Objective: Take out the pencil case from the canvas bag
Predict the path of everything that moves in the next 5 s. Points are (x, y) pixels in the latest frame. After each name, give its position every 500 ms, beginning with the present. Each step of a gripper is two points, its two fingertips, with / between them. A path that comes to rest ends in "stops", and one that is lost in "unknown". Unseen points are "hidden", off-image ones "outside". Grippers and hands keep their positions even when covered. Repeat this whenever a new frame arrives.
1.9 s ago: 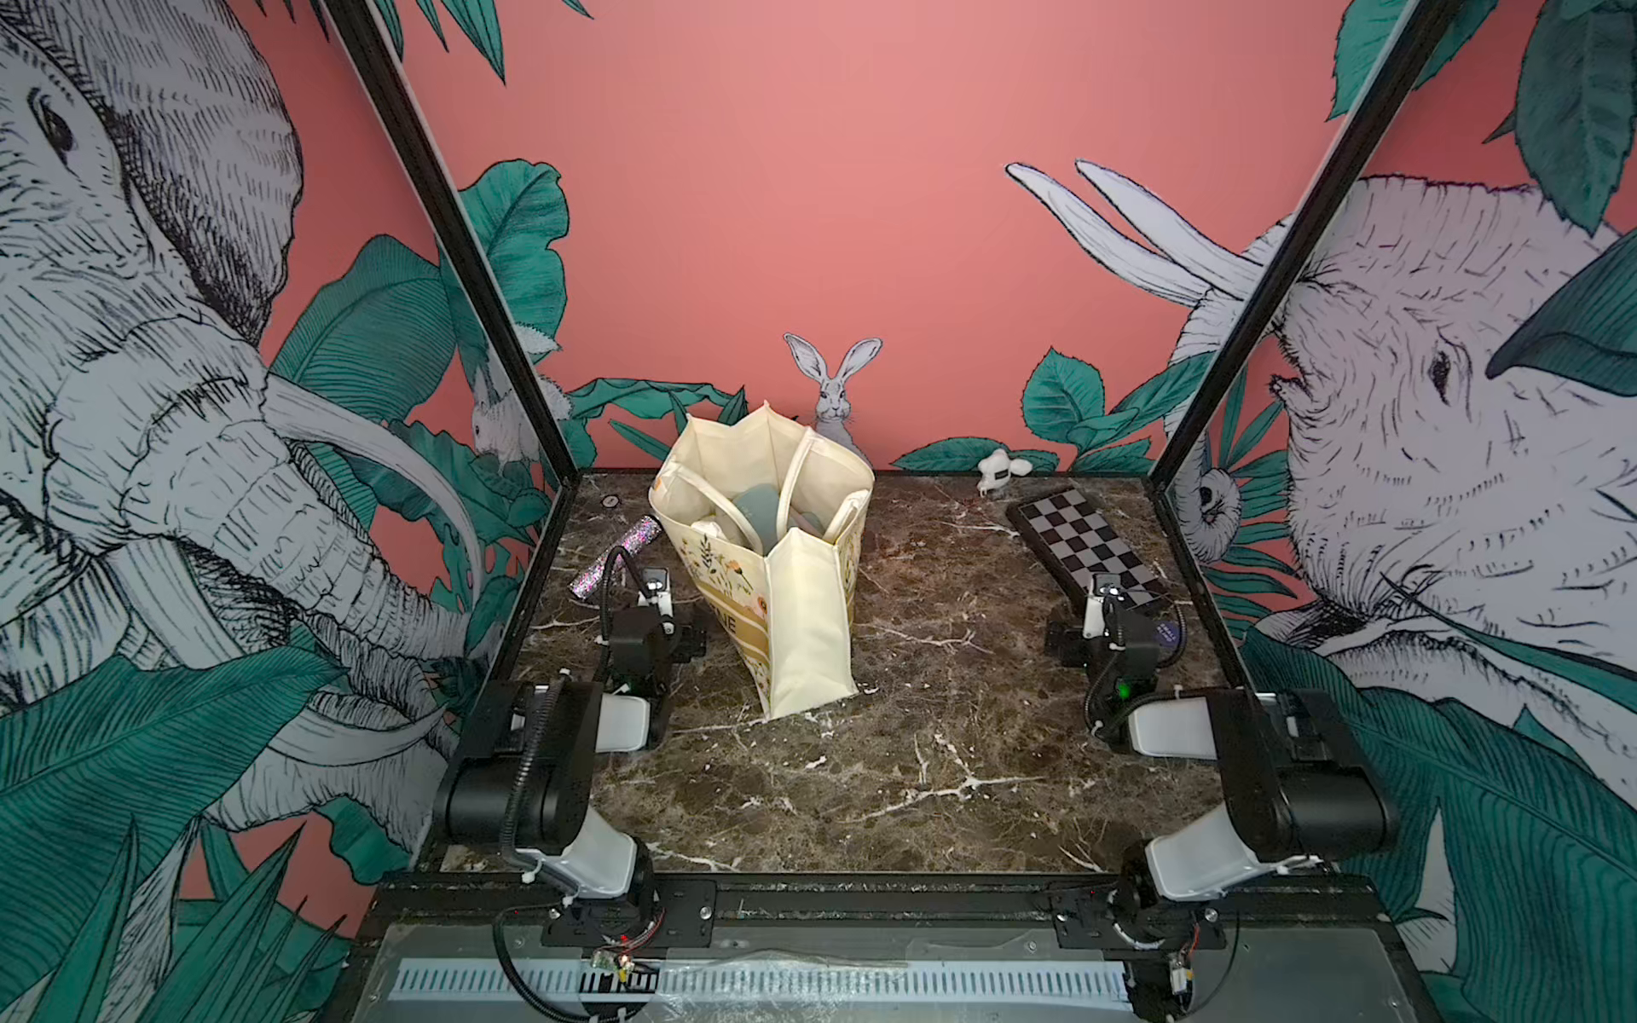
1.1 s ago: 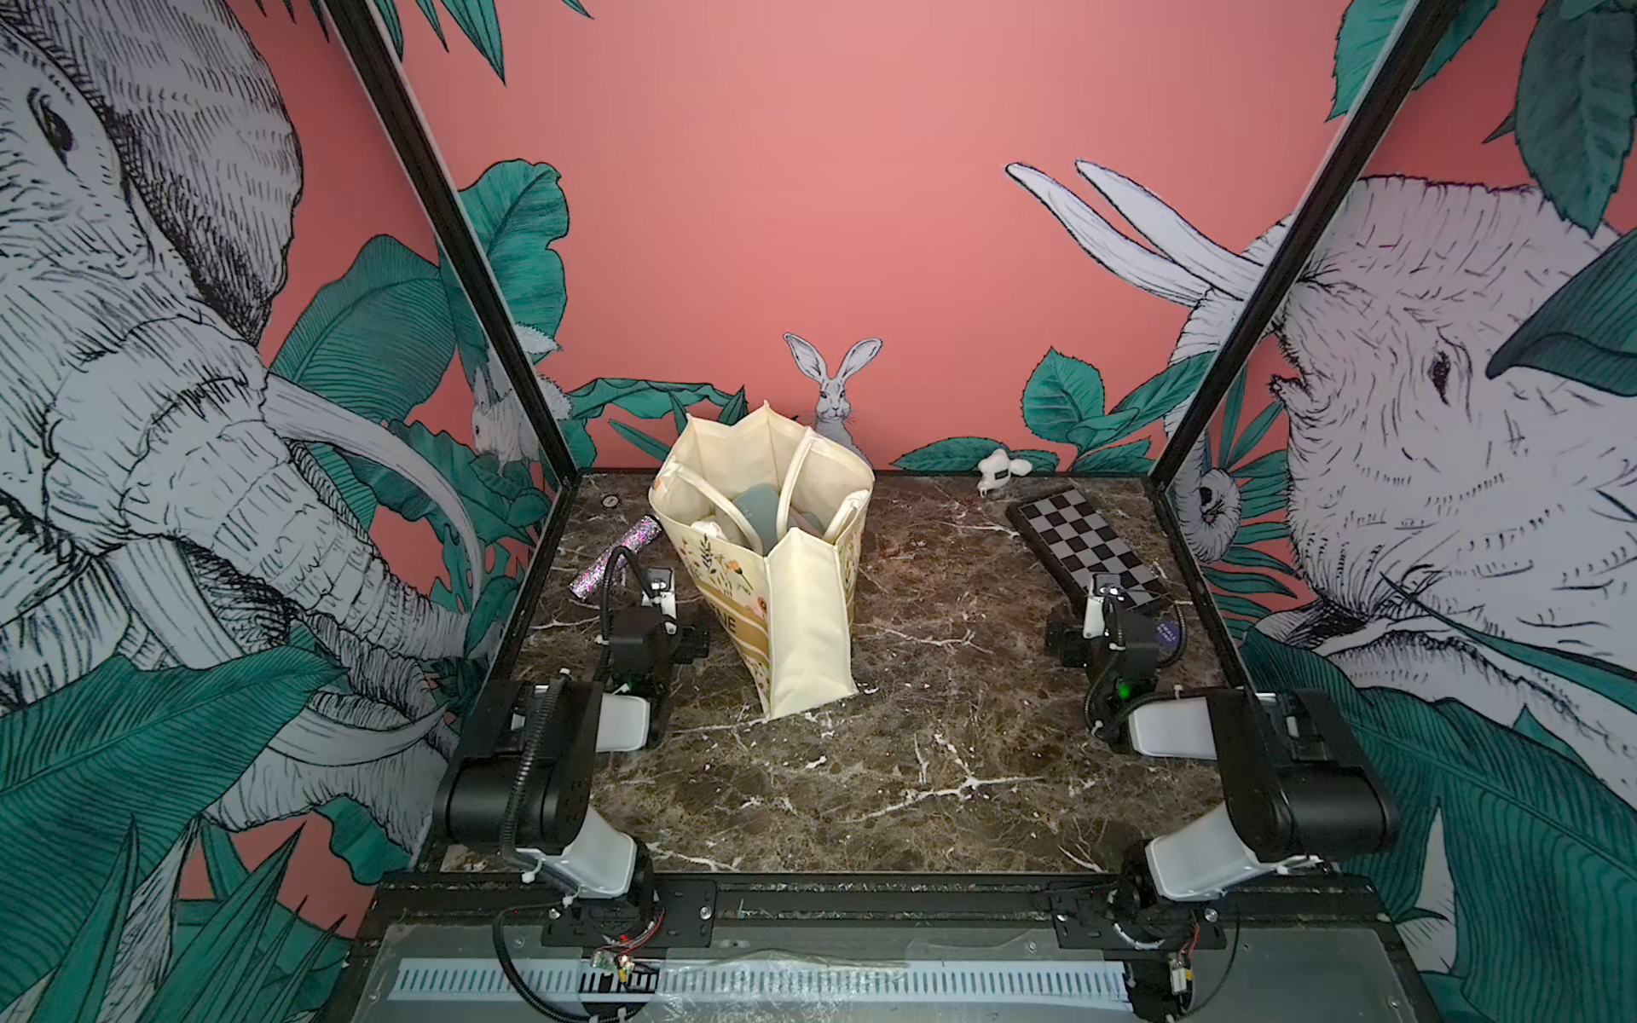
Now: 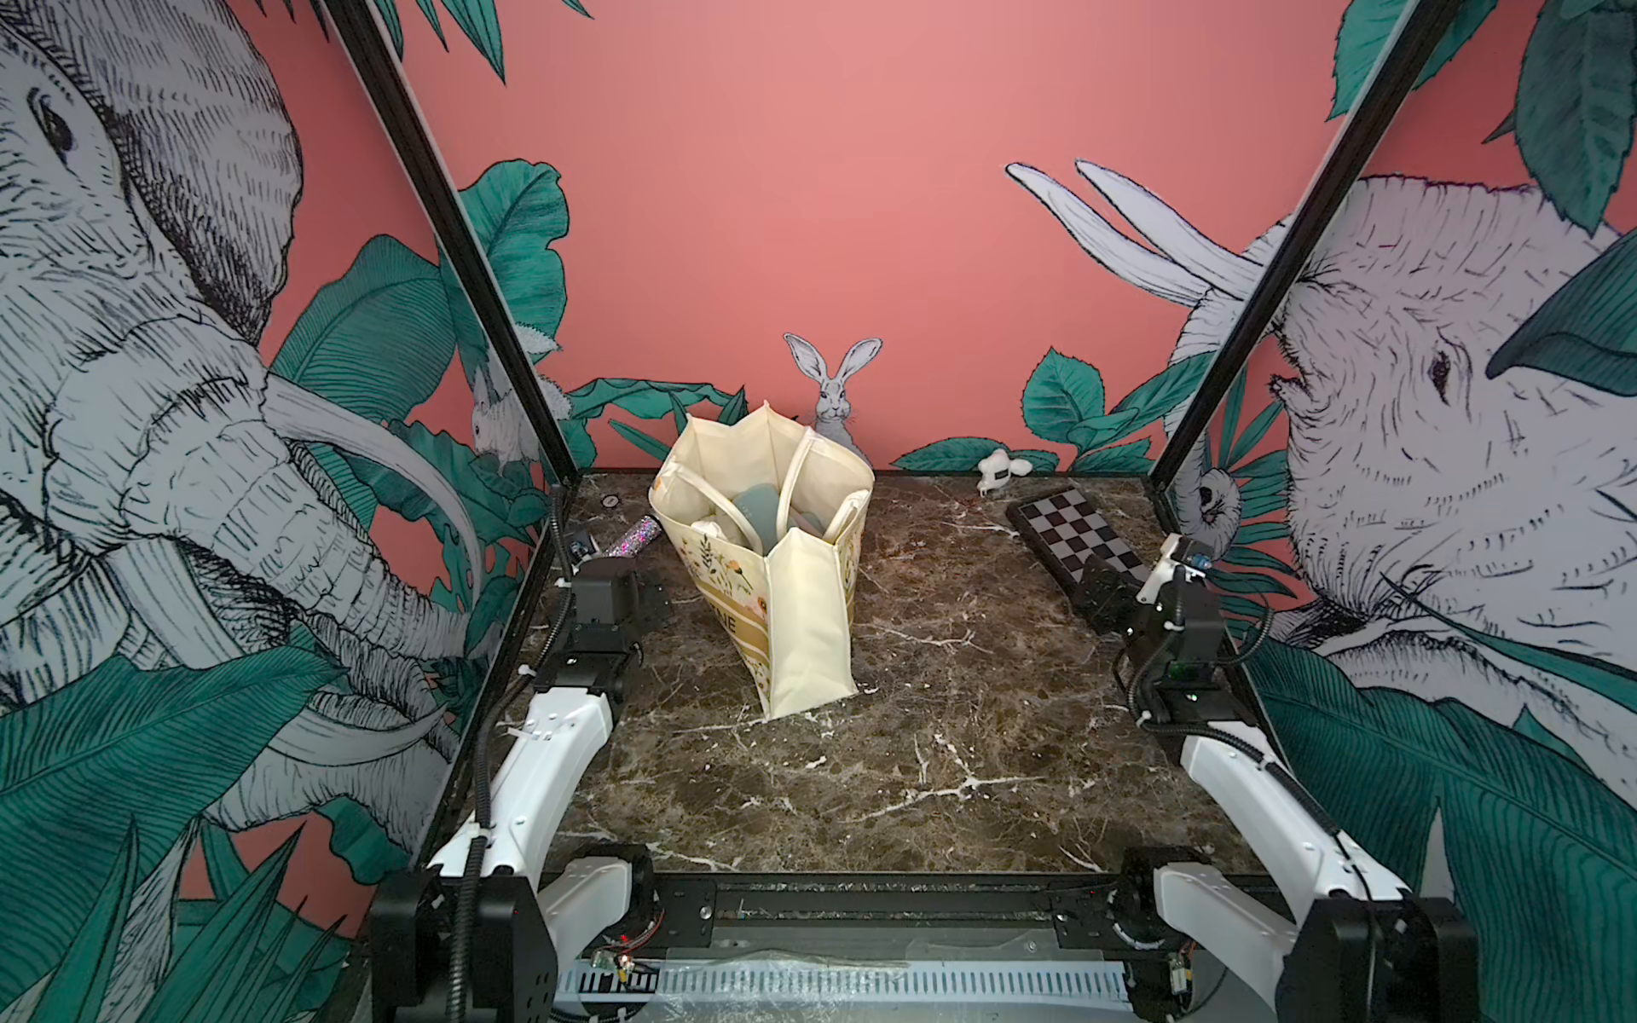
blue-grey pencil case: (762, 524) (762, 524) (762, 524) (762, 524) (763, 524) (764, 524) (765, 525) (765, 527) (756, 510) (772, 546) (793, 596)
left gripper: (624, 586)/(670, 596) (634, 568)/(675, 606) (639, 552)/(674, 593) (644, 536)/(673, 581) (652, 514)/(675, 556) (665, 481)/(681, 513) (671, 478)/(681, 500) (673, 494)/(678, 506) (692, 442)/(693, 453) (730, 439)/(730, 449) (773, 448)/(773, 458)
right gripper: (1072, 593)/(1105, 568) (995, 537)/(1021, 509) (944, 515)/(961, 490) (893, 494)/(900, 472) (863, 484)/(865, 465) (866, 491)/(867, 476) (868, 495)/(868, 483) (870, 496)/(870, 486) (838, 520)/(840, 509) (828, 564)/(830, 553) (824, 614)/(826, 601)

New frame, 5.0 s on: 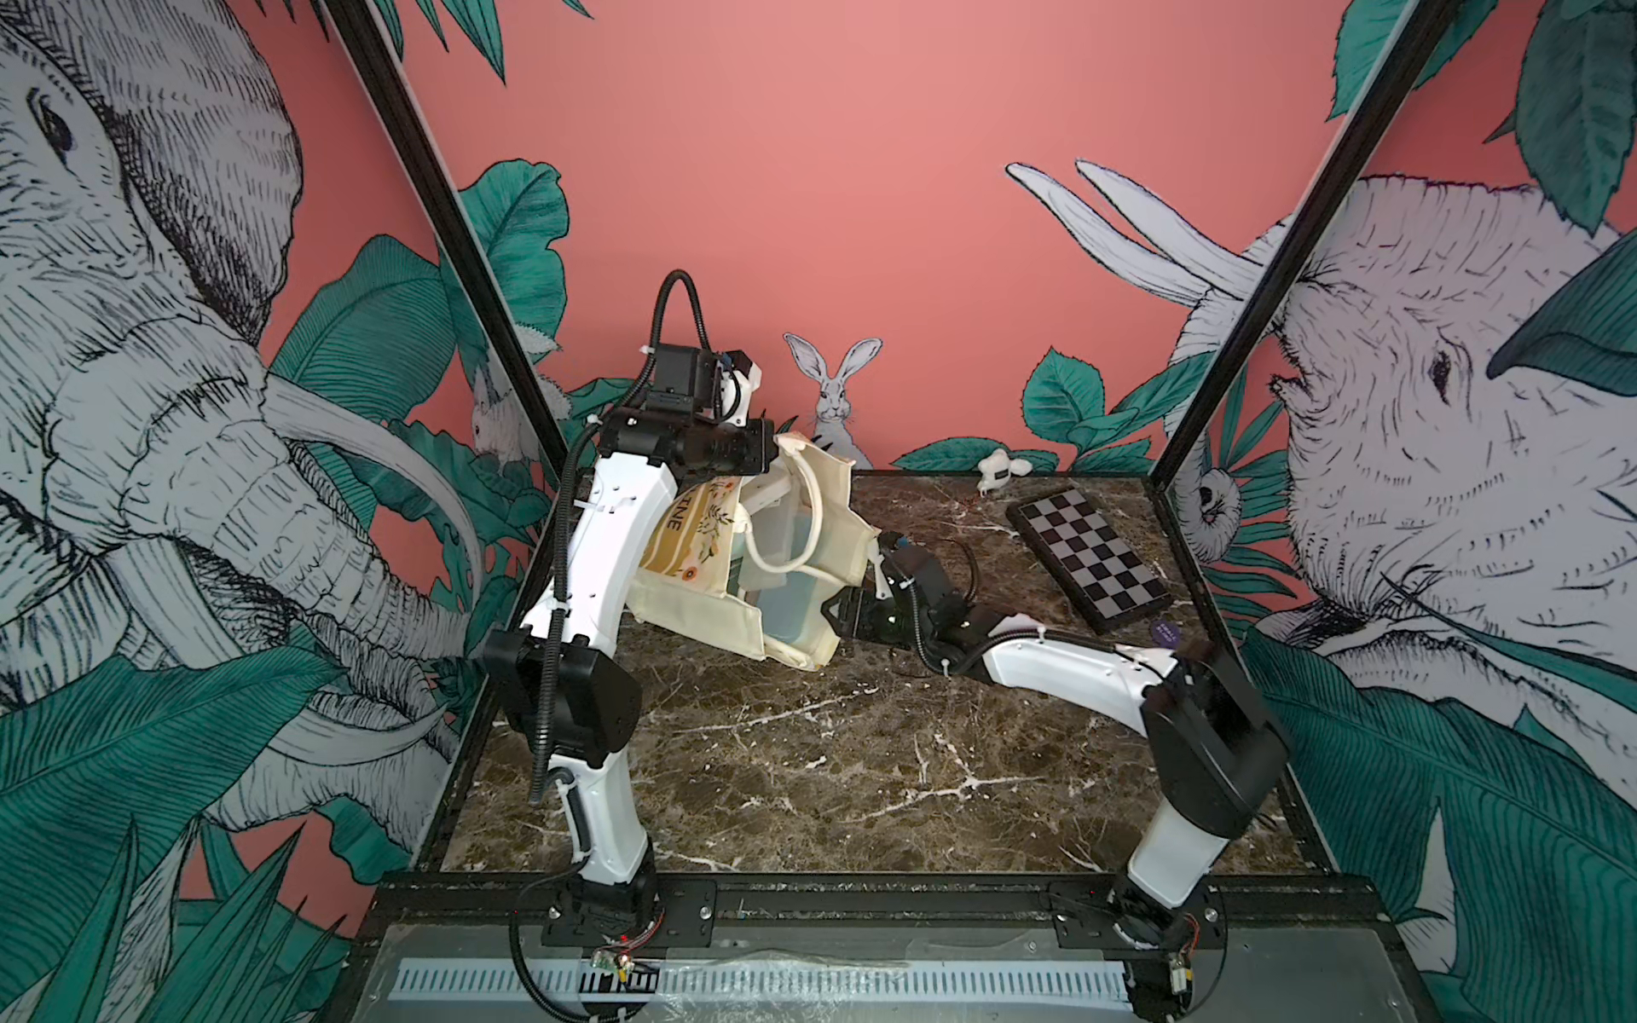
right gripper: (824, 614)/(826, 601) (793, 621)/(798, 604) (762, 629)/(770, 606) (756, 616)/(763, 593) (787, 636)/(792, 616) (839, 654)/(842, 639) (844, 653)/(847, 637) (814, 613)/(817, 594) (774, 608)/(780, 587) (782, 607)/(787, 587) (828, 623)/(831, 608)

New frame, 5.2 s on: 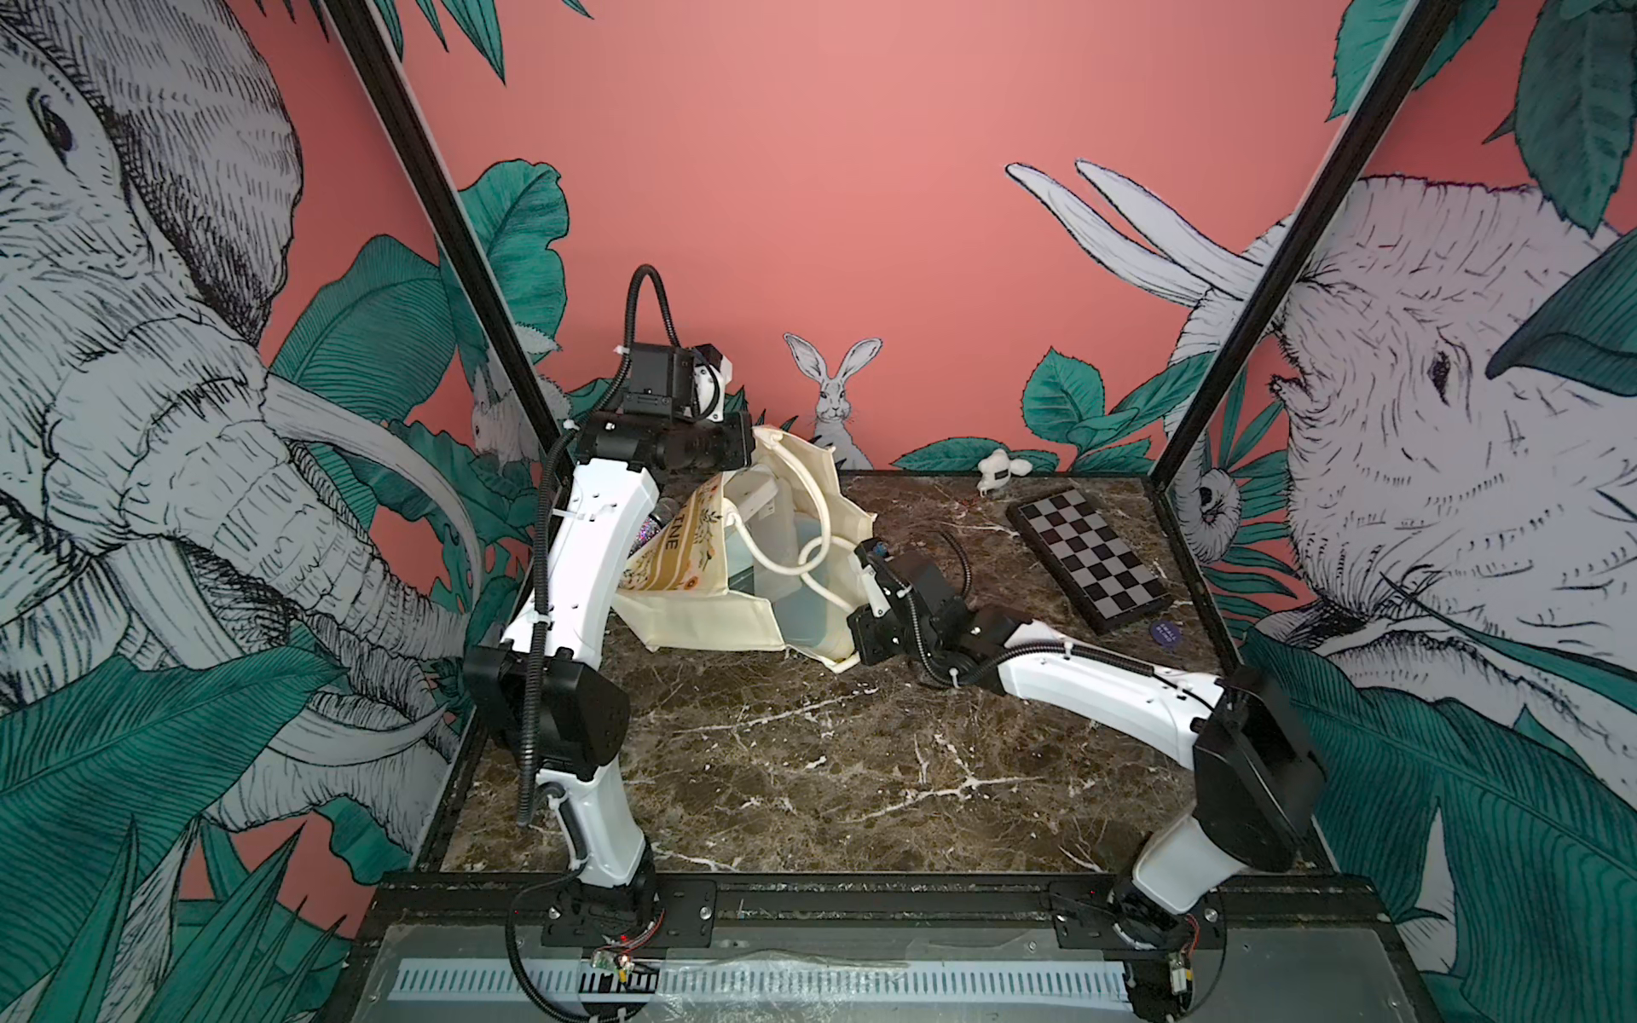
right gripper: (847, 629)/(849, 616) (893, 647)/(895, 632) (969, 673)/(975, 644) (891, 647)/(896, 621) (837, 638)/(841, 616) (842, 635)/(844, 616) (842, 630)/(844, 614) (840, 641)/(842, 626) (825, 634)/(827, 614) (808, 621)/(808, 596) (783, 601)/(785, 578)

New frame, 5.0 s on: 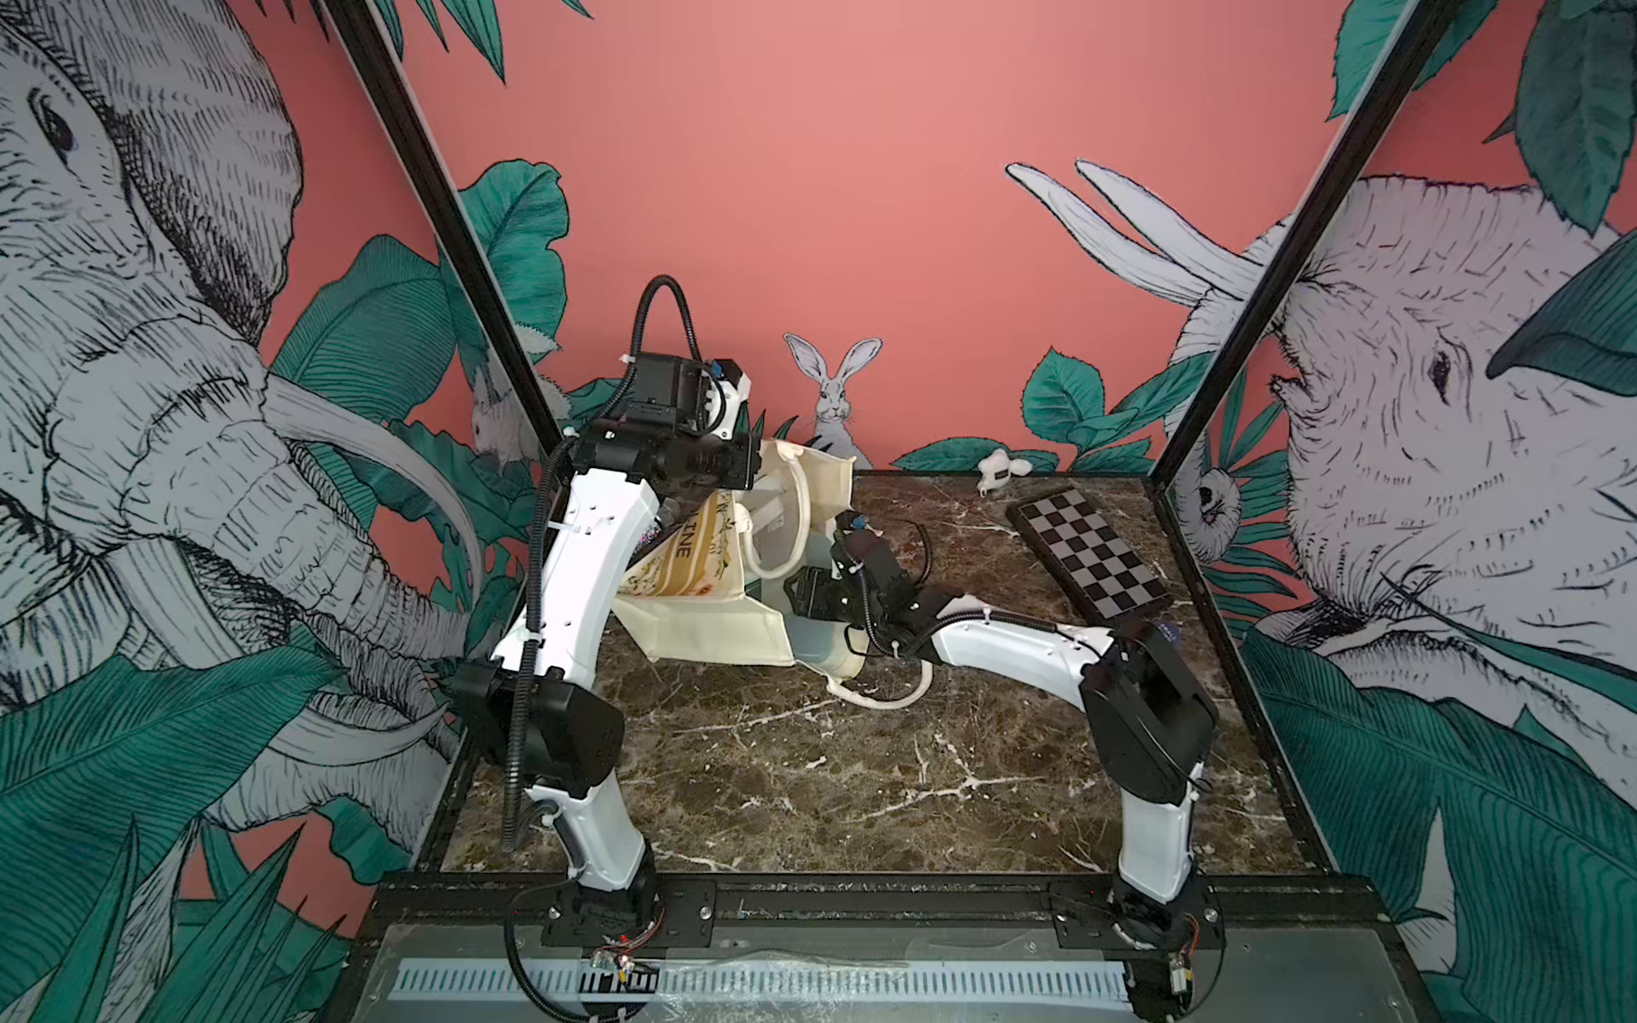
translucent white pencil case: (778, 563) (778, 563) (792, 564) (824, 572) (861, 577) (938, 560) (980, 549) stops
right gripper: (783, 601)/(785, 578) (770, 591)/(778, 570) (788, 595)/(793, 580) (827, 614)/(830, 598) (869, 622)/(871, 606) (941, 606)/(942, 587) (959, 572)/(969, 553) (961, 568)/(980, 556) (968, 571)/(990, 562) (962, 575)/(990, 571) (956, 575)/(989, 576)

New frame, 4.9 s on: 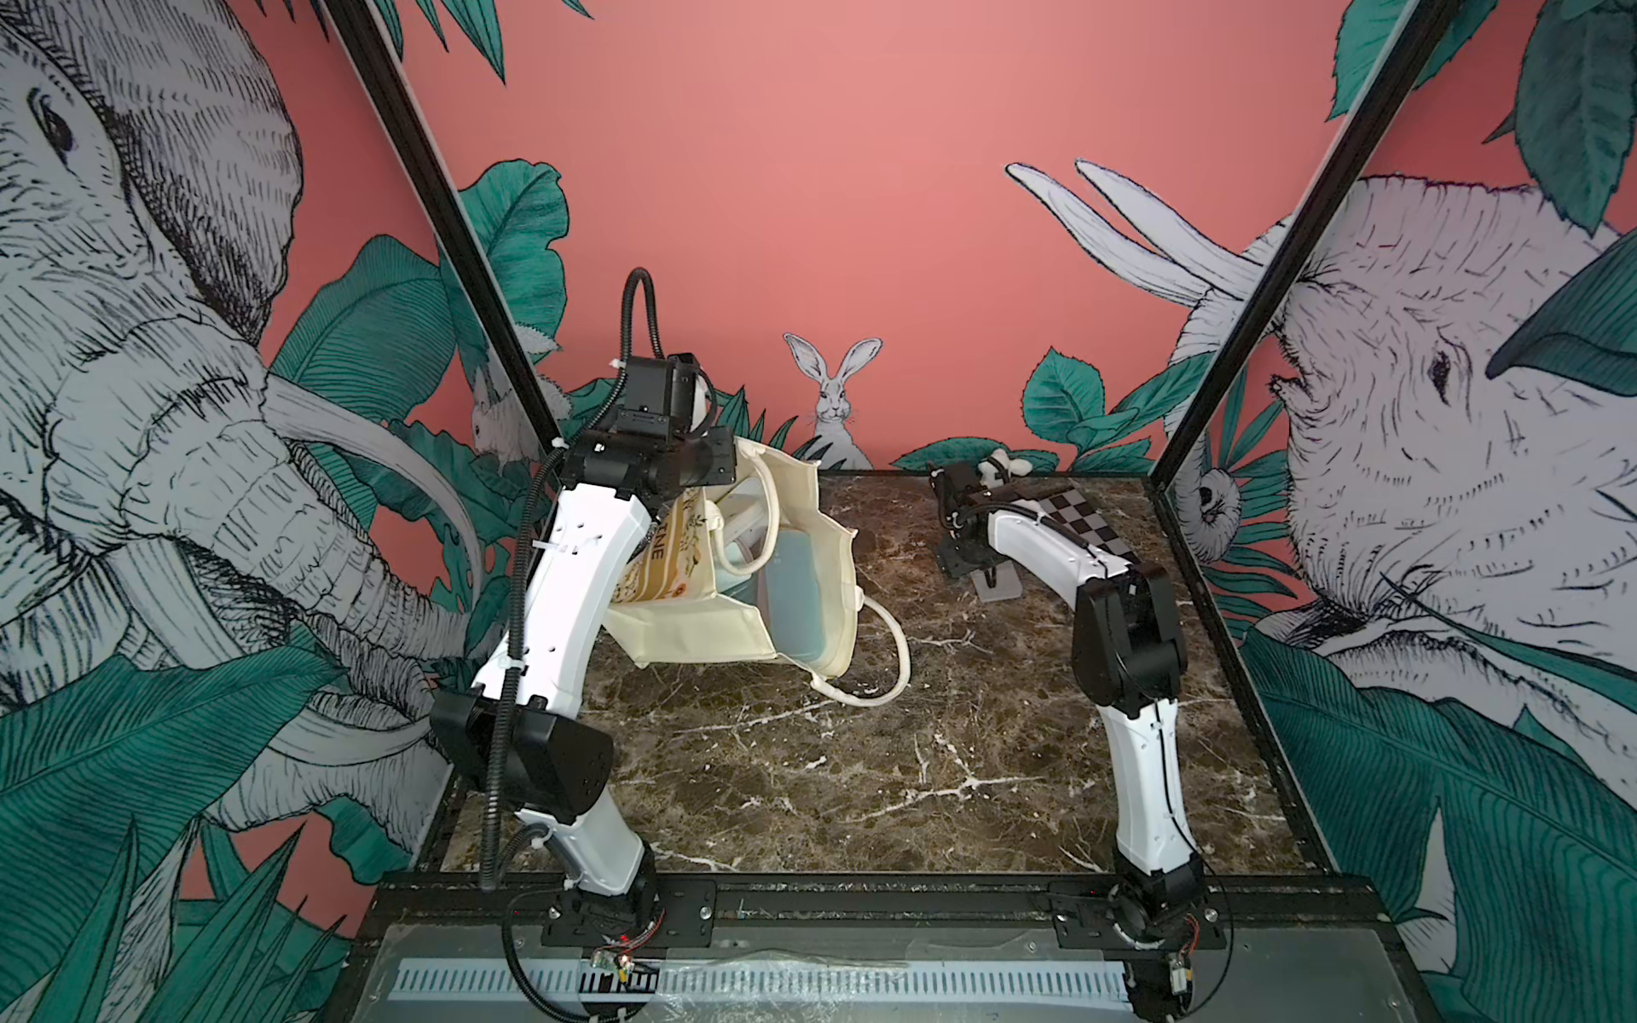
cream canvas tote bag: (734, 565) (734, 565) (734, 565) (734, 565) (749, 551) (773, 544) (785, 547) (792, 553) stops
blue-grey pencil case: (793, 596) (793, 596) (793, 596) (793, 596) (807, 582) (824, 573) (832, 576) (840, 587) (849, 597) stops
left gripper: (732, 458)/(729, 468) (730, 458)/(727, 468) (729, 458)/(726, 468) (729, 458)/(726, 468) (757, 444)/(754, 454) (793, 439)/(791, 450) (810, 444)/(807, 455) (820, 450)/(817, 460) stops
right gripper: (957, 578)/(990, 578) (954, 564)/(987, 567) (954, 552)/(987, 557) (967, 549)/(998, 556) (984, 543)/(1003, 532) (946, 589)/(952, 563) (861, 622)/(863, 593) (821, 617)/(829, 585) (811, 605)/(823, 572) (816, 602)/(829, 571) (832, 612)/(844, 580)

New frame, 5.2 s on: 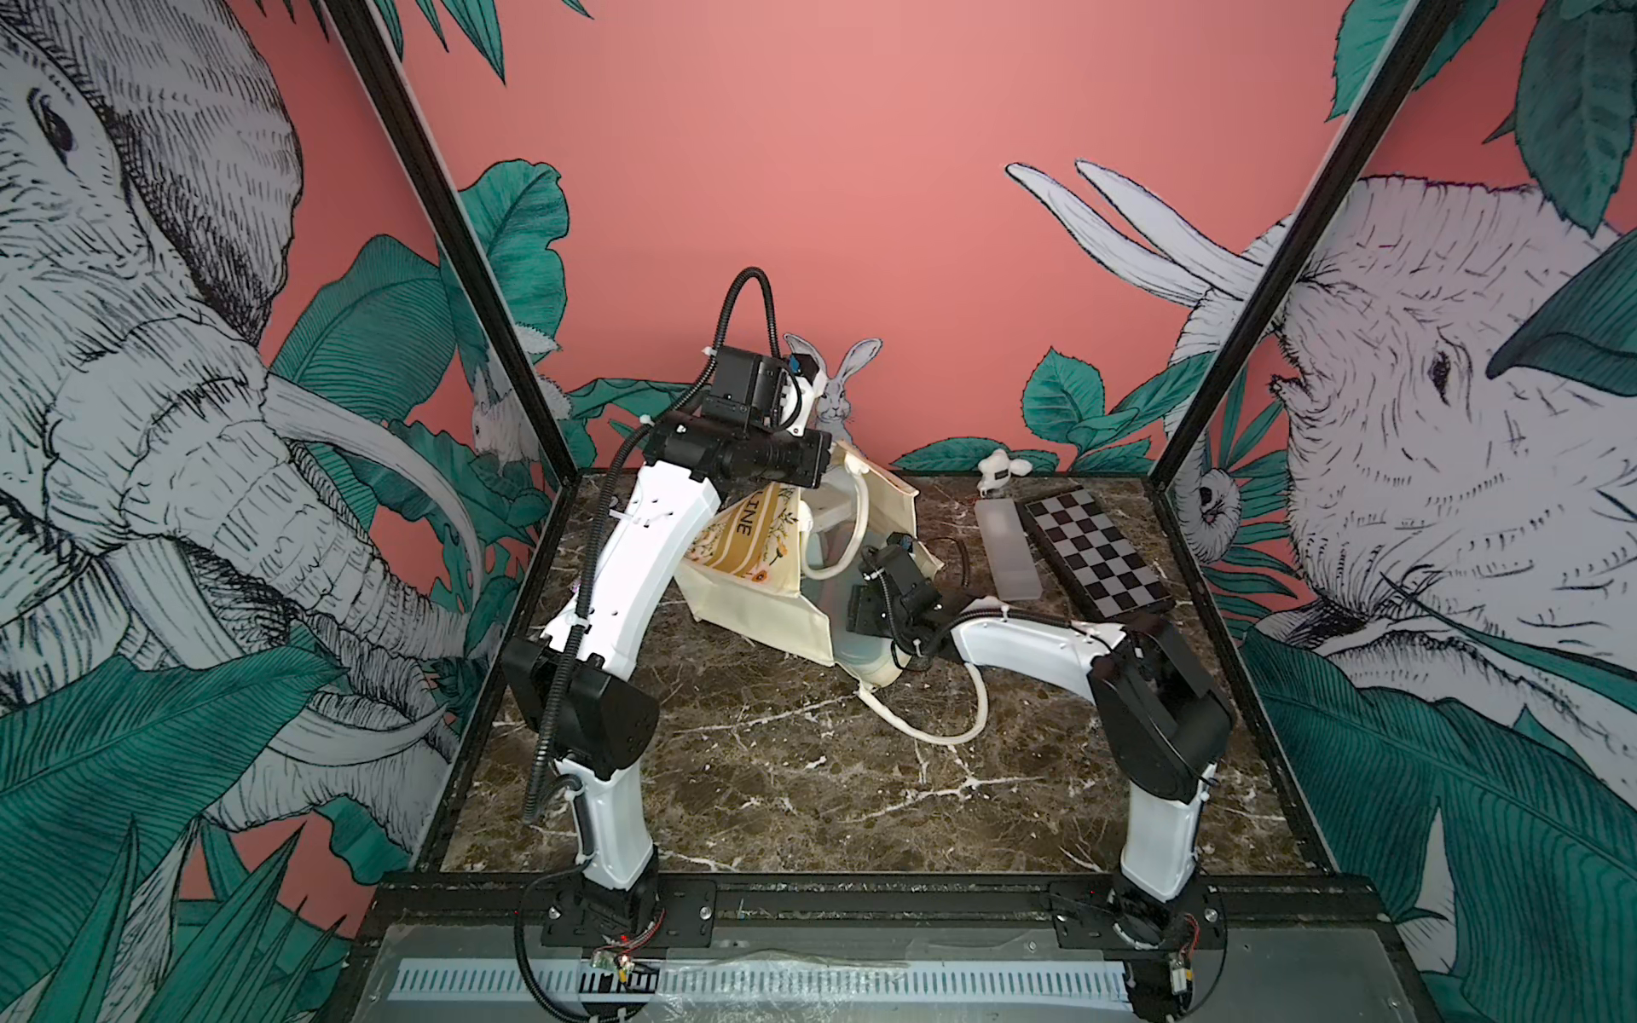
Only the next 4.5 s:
cream canvas tote bag: (801, 560) (802, 561) (803, 563) (801, 563) (801, 563) (800, 562) (798, 561) (796, 560) (791, 551) (745, 579)
blue-grey pencil case: (854, 598) (857, 597) (859, 596) (868, 595) (870, 593) (872, 596) (883, 605) (893, 614) (920, 620) (957, 584)
pink pencil case: hidden hidden hidden hidden hidden hidden hidden (854, 601) (853, 590) (805, 609)
left gripper: (829, 458)/(826, 468) (831, 460)/(829, 471) (834, 463)/(831, 473) (834, 463)/(831, 473) (834, 464)/(831, 474) (833, 465)/(831, 475) (831, 463)/(829, 473) (829, 461)/(827, 471) (818, 453)/(816, 464) (757, 469)/(754, 479)
right gripper: (842, 619)/(852, 586) (834, 609)/(847, 575) (826, 598)/(842, 565) (824, 589)/(841, 560) (824, 586)/(838, 562) (829, 591)/(840, 570) (849, 611)/(856, 590) (868, 630)/(872, 610) (897, 641)/(899, 621) (934, 597)/(936, 576)

